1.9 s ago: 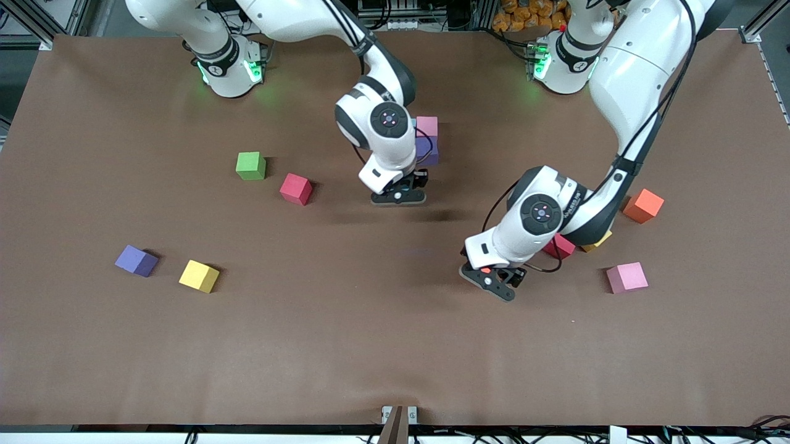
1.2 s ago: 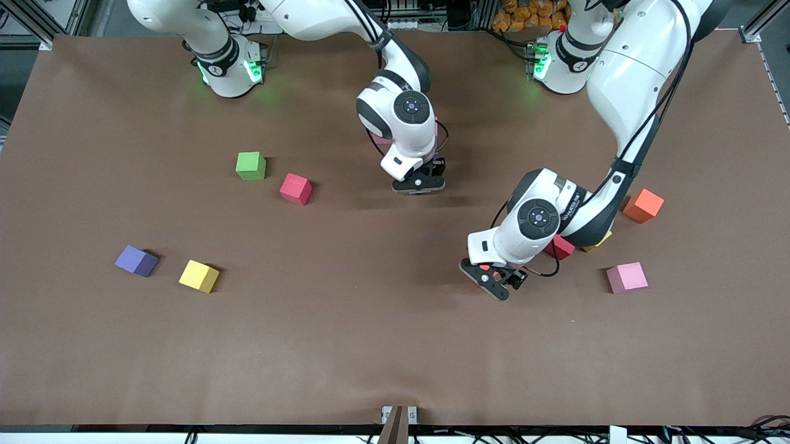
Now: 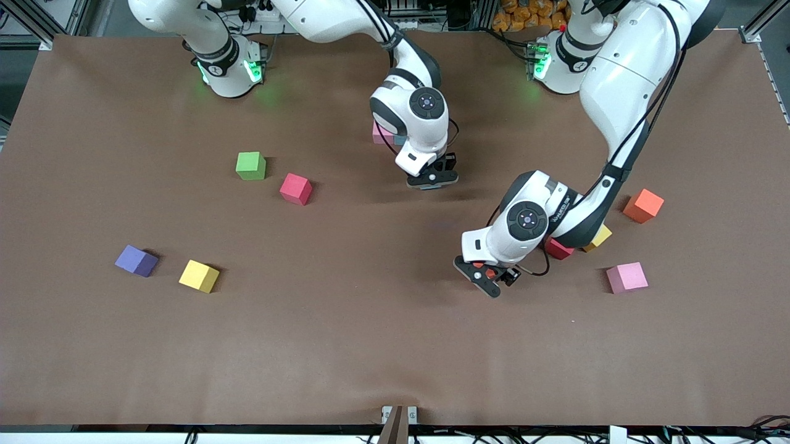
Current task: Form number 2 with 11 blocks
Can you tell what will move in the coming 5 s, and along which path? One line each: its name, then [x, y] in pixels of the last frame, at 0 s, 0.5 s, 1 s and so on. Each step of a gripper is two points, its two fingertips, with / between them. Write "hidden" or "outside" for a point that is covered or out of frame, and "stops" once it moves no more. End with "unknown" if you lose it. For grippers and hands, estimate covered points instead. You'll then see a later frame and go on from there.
orange block: [490, 264] [490, 264] [490, 264] [490, 264] [490, 264] [491, 263] [492, 262] [492, 262] [481, 250] [455, 233] [417, 207]
robot's left gripper: [473, 257]/[498, 278] [476, 260]/[494, 276] [476, 262]/[492, 275] [476, 263]/[492, 276] [476, 263]/[492, 277] [477, 265]/[493, 278] [477, 264]/[493, 278] [482, 259]/[498, 273] [481, 245]/[497, 260] [451, 224]/[464, 240] [418, 193]/[424, 212]
robot's right gripper: [420, 177]/[438, 175] [420, 177]/[438, 174] [420, 176]/[437, 174] [419, 175]/[437, 173] [420, 174]/[437, 172] [413, 172]/[442, 169] [413, 172]/[443, 169] [412, 172]/[443, 168] [385, 174]/[418, 171] [316, 192]/[352, 193] [247, 221]/[282, 226]

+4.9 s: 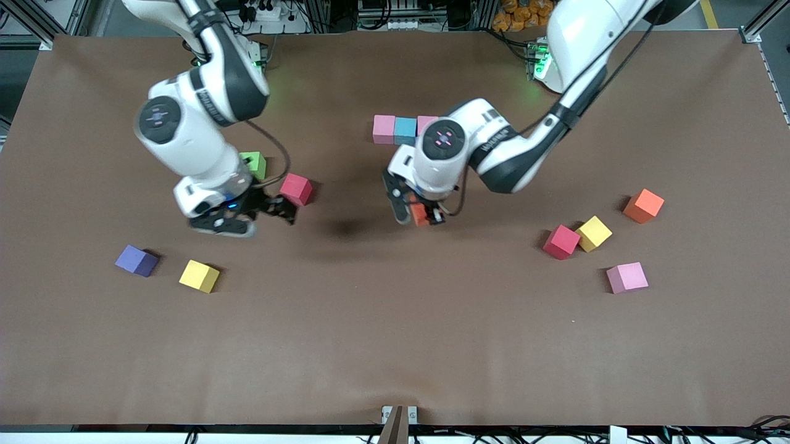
orange block: [421, 212] [394, 179] [388, 175] [392, 173] [396, 171] [398, 171] [400, 171] stops
robot's left gripper: [424, 199]/[431, 218] [393, 166]/[395, 185] [388, 162]/[389, 180] [394, 162]/[394, 179] [398, 161]/[397, 178] [399, 162]/[399, 178] [400, 161]/[400, 177] stops
robot's right gripper: [260, 216]/[295, 220] [177, 242]/[212, 248] [166, 262]/[198, 271] [170, 271]/[199, 284] [174, 272]/[202, 285] [180, 274]/[208, 286] [188, 275]/[209, 285] [191, 277]/[207, 284] [183, 282]/[200, 290] [180, 276]/[197, 284] [188, 268]/[206, 276]

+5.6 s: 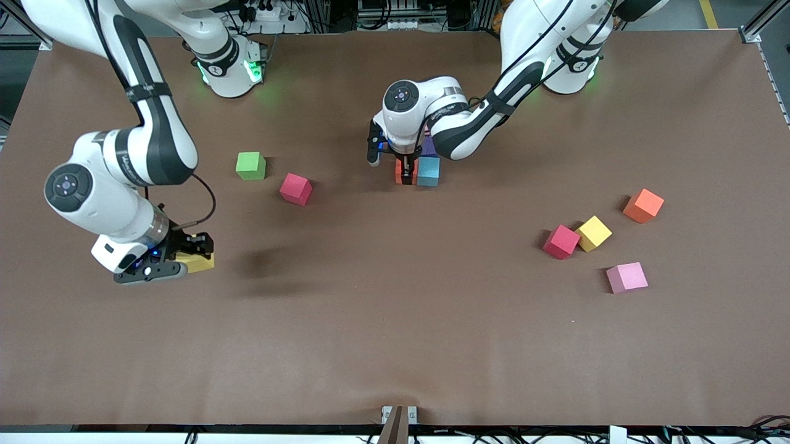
yellow block: [195, 258] [213, 252] [238, 242] [268, 230] [298, 213] [330, 190] [352, 186] [359, 182] [371, 173] [378, 169] [382, 168]
robot's left gripper: [409, 157]/[408, 179] [409, 153]/[408, 181] [405, 152]/[404, 181] [438, 184]/[446, 215] [502, 230]/[525, 260] [546, 254]/[575, 281] [551, 259]/[580, 285] [552, 256]/[580, 279] [548, 241]/[581, 259] [548, 234]/[580, 251] [548, 233]/[579, 250]
robot's right gripper: [186, 260]/[208, 257] [199, 254]/[221, 246] [219, 251]/[240, 240] [245, 240]/[264, 227] [294, 217]/[310, 202] [327, 193]/[338, 177] [350, 193]/[358, 177] [358, 191]/[363, 175] [373, 180]/[376, 164] [378, 178]/[381, 162] [383, 177]/[385, 161]

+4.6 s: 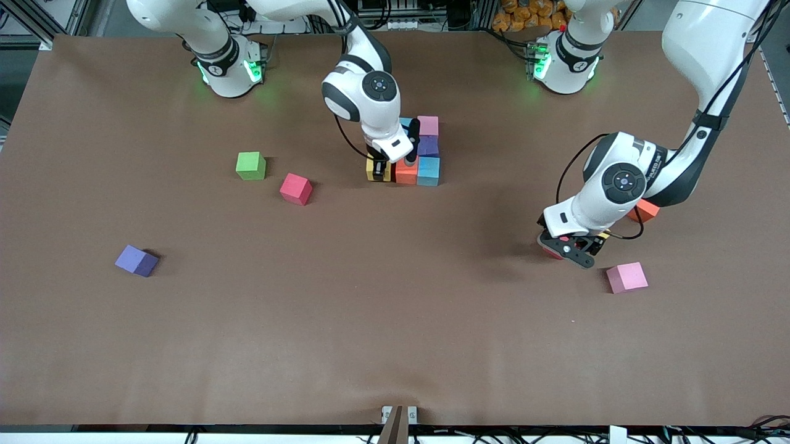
red block: [560, 242] [560, 242] [560, 242] [560, 242] [560, 242] [560, 242] [560, 243] [559, 245] [547, 248] [509, 244] [464, 234]
robot's left gripper: [547, 232]/[578, 249] [548, 234]/[578, 250] [546, 234]/[576, 250] [546, 233]/[576, 250] [549, 233]/[579, 251] [549, 233]/[578, 251] [550, 234]/[576, 249] [553, 238]/[572, 249] [540, 241]/[559, 252] [501, 236]/[521, 245] [452, 229]/[473, 234]
robot's right gripper: [380, 177]/[382, 161] [383, 177]/[385, 161] [384, 177]/[386, 161] [385, 178]/[387, 162] [385, 178]/[387, 162] [384, 182]/[387, 156] [384, 183]/[387, 156] [384, 183]/[387, 156] [381, 182]/[385, 155] [367, 179]/[373, 150] [316, 180]/[331, 150]

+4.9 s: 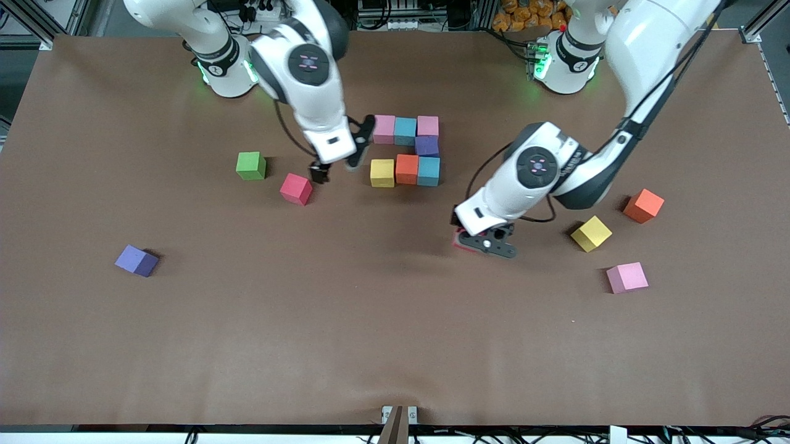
red block: [470, 237] [433, 220] [403, 206] [390, 197] [385, 192] stops
robot's left gripper: [460, 230]/[481, 236] [410, 216]/[431, 218] [385, 208]/[405, 207] [375, 199]/[395, 199] [374, 194]/[394, 194] [373, 191]/[392, 192] [374, 191]/[393, 192] [374, 191]/[393, 192] [373, 190]/[392, 191] [371, 188]/[391, 189] [369, 189]/[400, 190]
robot's right gripper: [326, 179]/[340, 149] [259, 194]/[285, 164] [194, 213]/[233, 195] [117, 237]/[157, 238] [101, 240]/[131, 258] [105, 244]/[132, 263] [105, 254]/[132, 271] [109, 257]/[135, 273] [115, 258]/[141, 273] [124, 256]/[149, 271] [129, 257]/[149, 269]

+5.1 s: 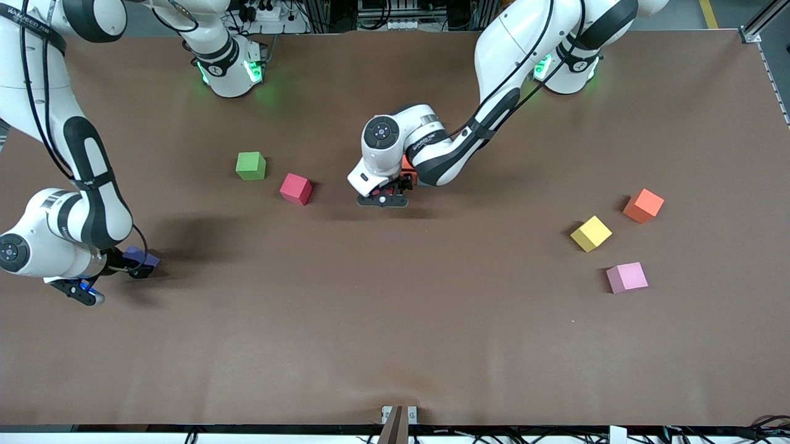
purple block: [138, 260] [136, 263] [128, 264] [143, 268] [197, 271] [268, 261] [326, 254] [352, 240] [376, 227] [380, 222] [383, 218]
robot's left gripper: [369, 189]/[399, 190] [366, 187]/[396, 189] [364, 182]/[397, 184] [433, 217]/[471, 212] [514, 231]/[553, 234] [554, 225]/[592, 235] [576, 224]/[609, 240] [582, 229]/[612, 248] stops
robot's right gripper: [130, 258]/[149, 269] [129, 261]/[146, 270] [120, 263]/[138, 271] [132, 269]/[152, 274] [189, 273]/[211, 275] [261, 263]/[283, 262] [322, 259]/[344, 256] [354, 242]/[374, 241] [368, 232]/[388, 232] [373, 224]/[392, 224] [372, 220]/[391, 220]

